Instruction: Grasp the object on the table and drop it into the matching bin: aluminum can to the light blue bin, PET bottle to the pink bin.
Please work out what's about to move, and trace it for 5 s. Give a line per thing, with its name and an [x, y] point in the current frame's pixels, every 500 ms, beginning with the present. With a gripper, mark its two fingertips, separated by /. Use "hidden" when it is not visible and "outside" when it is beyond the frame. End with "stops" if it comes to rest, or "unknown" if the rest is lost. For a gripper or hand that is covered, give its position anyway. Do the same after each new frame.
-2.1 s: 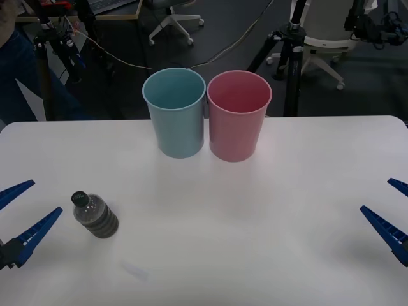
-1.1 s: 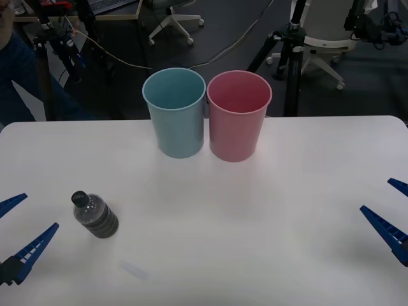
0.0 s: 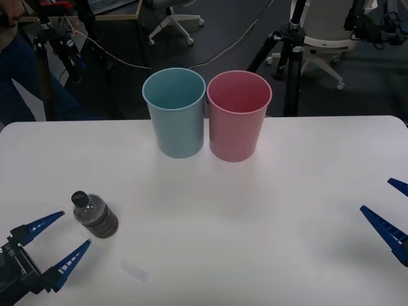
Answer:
PET bottle with dark cap: [96, 215] [96, 215] [96, 215] [94, 214] [94, 212] [97, 209] [104, 204] [111, 189] [117, 171] [124, 142] [146, 108]
robot's left gripper: [87, 241]/[62, 215] [98, 232]/[74, 207] [114, 222]/[91, 197] [116, 213]/[96, 193] [108, 204]/[101, 198] [108, 203]/[102, 196] [118, 197]/[112, 190] [128, 181]/[121, 175] [134, 161]/[125, 154] [143, 141]/[134, 132] [157, 94]/[149, 85]

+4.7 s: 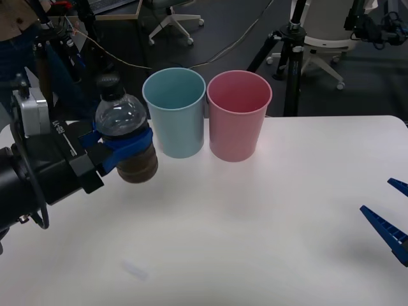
PET bottle with dark cap: [127, 133] [156, 96] [184, 60] [212, 49] [240, 41] [255, 37] [254, 36] [258, 40] [254, 62] [242, 121] [240, 129]
robot's left gripper: [147, 126]/[139, 117] [162, 83]/[154, 75] [202, 54]/[193, 46] [247, 30]/[238, 24] [270, 28]/[261, 23] [274, 29]/[265, 24] [272, 30]/[263, 26] [276, 33]/[267, 28] [278, 32]/[264, 26] [290, 33]/[255, 16] [292, 33]/[257, 15]

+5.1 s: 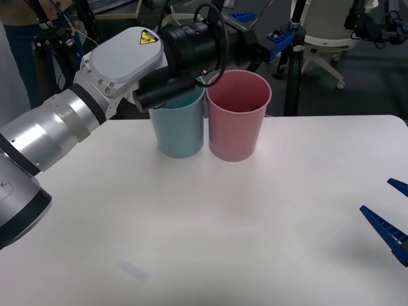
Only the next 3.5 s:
robot's left gripper: [293, 34]/[258, 15] [284, 37]/[253, 13] [252, 40]/[223, 15] [204, 48]/[177, 24] [137, 55]/[113, 32] [90, 79]/[66, 55] [80, 111]/[58, 84] [53, 135]/[27, 110]

